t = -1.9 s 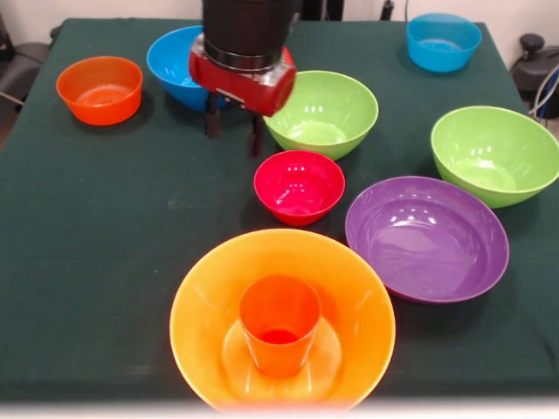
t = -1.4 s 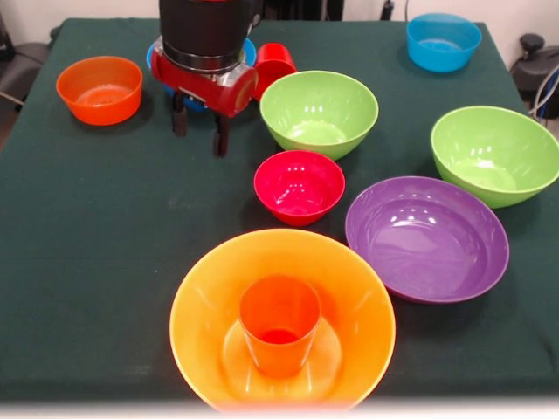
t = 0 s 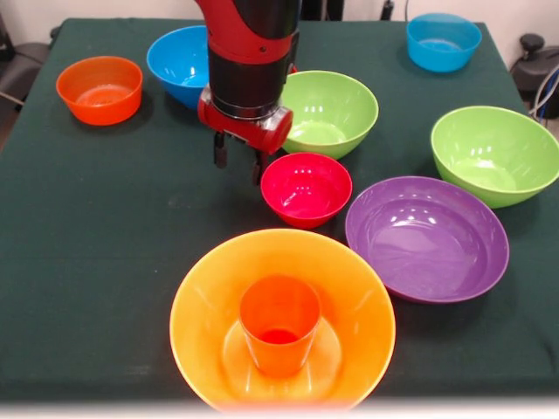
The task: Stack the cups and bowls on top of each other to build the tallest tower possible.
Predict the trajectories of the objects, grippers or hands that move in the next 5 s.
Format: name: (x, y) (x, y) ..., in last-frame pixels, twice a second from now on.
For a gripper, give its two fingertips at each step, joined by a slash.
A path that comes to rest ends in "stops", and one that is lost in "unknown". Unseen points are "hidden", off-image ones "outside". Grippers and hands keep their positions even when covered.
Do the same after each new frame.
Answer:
small red bowl: (307, 190) (307, 190) (307, 190) (307, 190) (307, 190) (307, 190) (307, 190) (307, 190) (301, 189) (279, 182) (287, 182)
black two-finger gripper: (220, 167)/(258, 183) (221, 168)/(258, 184) (220, 168)/(258, 184) (219, 167)/(258, 183) (216, 160)/(256, 177) (218, 154)/(259, 171) (232, 154)/(275, 170) (238, 159)/(280, 175) (242, 164)/(282, 181) (247, 172)/(284, 188) (248, 176)/(283, 190)

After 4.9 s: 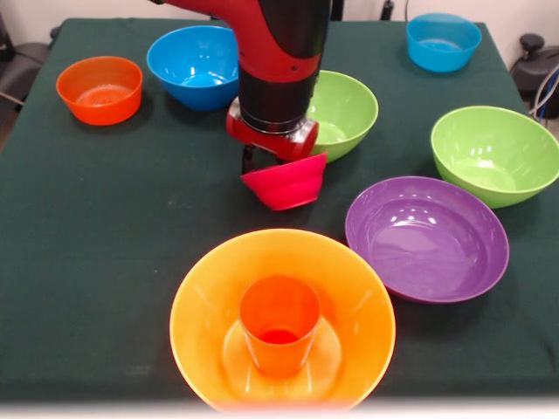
small red bowl: (286, 182) (291, 183) (292, 187) (295, 191) (294, 181) (292, 176) (295, 169) (302, 152) (304, 154) (303, 172) (304, 177)
black two-finger gripper: (248, 176)/(285, 191) (247, 177)/(274, 188) (247, 178)/(271, 188) (250, 173)/(267, 179) (249, 157)/(263, 161) (247, 151)/(261, 155) (249, 145)/(263, 149) (256, 128)/(270, 132) (254, 127)/(269, 132) (248, 144)/(264, 149) (245, 148)/(263, 153)

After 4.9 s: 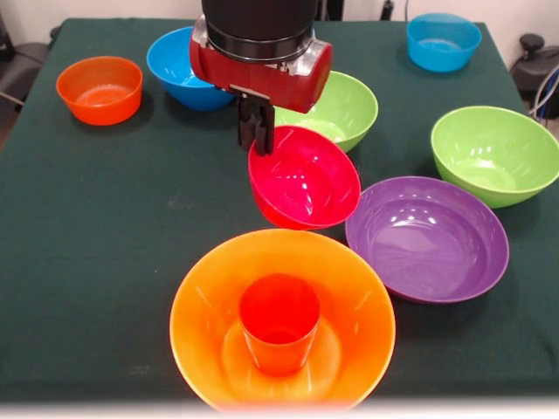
small red bowl: (304, 178) (305, 175) (308, 165) (306, 194) (306, 210) (306, 201) (313, 167) (308, 171) (293, 193) (293, 205) (291, 214)
black two-finger gripper: (245, 148)/(263, 154) (245, 145)/(263, 150) (250, 136)/(267, 141) (247, 166)/(265, 171) (247, 185)/(265, 190) (246, 174)/(265, 179) (251, 139)/(270, 144) (242, 141)/(261, 146) (226, 162)/(247, 168) (228, 175)/(248, 182) (226, 185)/(246, 191)

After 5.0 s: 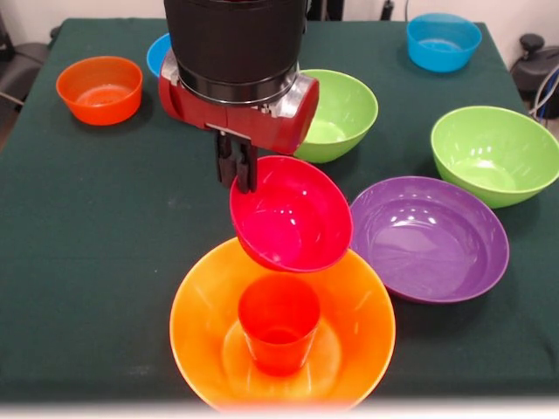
small red bowl: (291, 214) (286, 231) (290, 226) (294, 220) (295, 221) (301, 233) (311, 245) (324, 251) (331, 247) (328, 245) (296, 246)
black two-finger gripper: (226, 185)/(246, 191) (218, 201)/(238, 208) (223, 196)/(244, 203) (226, 190)/(246, 196) (228, 191)/(249, 197) (236, 204)/(256, 210) (246, 217)/(266, 223) (259, 223)/(278, 230) (264, 219)/(284, 225) (258, 216)/(279, 222) (227, 214)/(247, 221)

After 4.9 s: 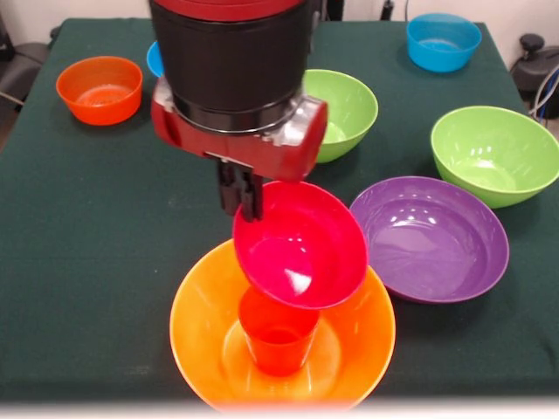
small red bowl: (300, 244) (279, 251) (311, 262) (315, 266) (288, 272) (273, 282) (276, 285) (284, 284) (299, 282) (309, 278) (293, 278)
black two-finger gripper: (231, 213)/(251, 220) (213, 217)/(232, 225) (244, 232)/(264, 238) (246, 234)/(267, 240) (219, 235)/(239, 243) (206, 242)/(226, 251) (210, 246)/(230, 254) (217, 245)/(238, 253) (232, 244)/(252, 251) (244, 243)/(264, 250) (229, 242)/(249, 250)

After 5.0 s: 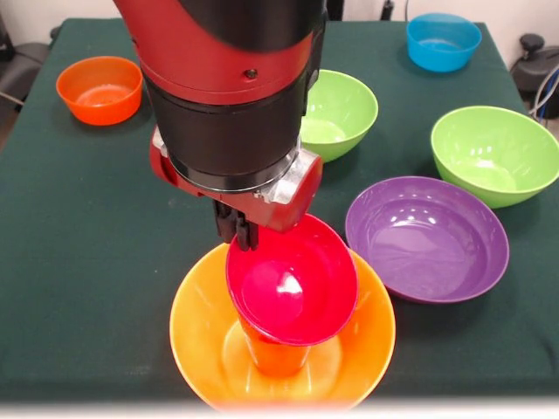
small red bowl: (292, 278) (302, 277) (309, 277) (300, 277) (298, 277) (295, 276) (284, 286) (271, 298) stops
black two-finger gripper: (227, 242)/(247, 250) (237, 242)/(257, 250) (243, 243)/(264, 250) (234, 242)/(254, 250) (232, 242)/(253, 250) (230, 242)/(250, 250) (220, 251)/(240, 258) (209, 263)/(228, 271) (206, 264)/(224, 271) stops

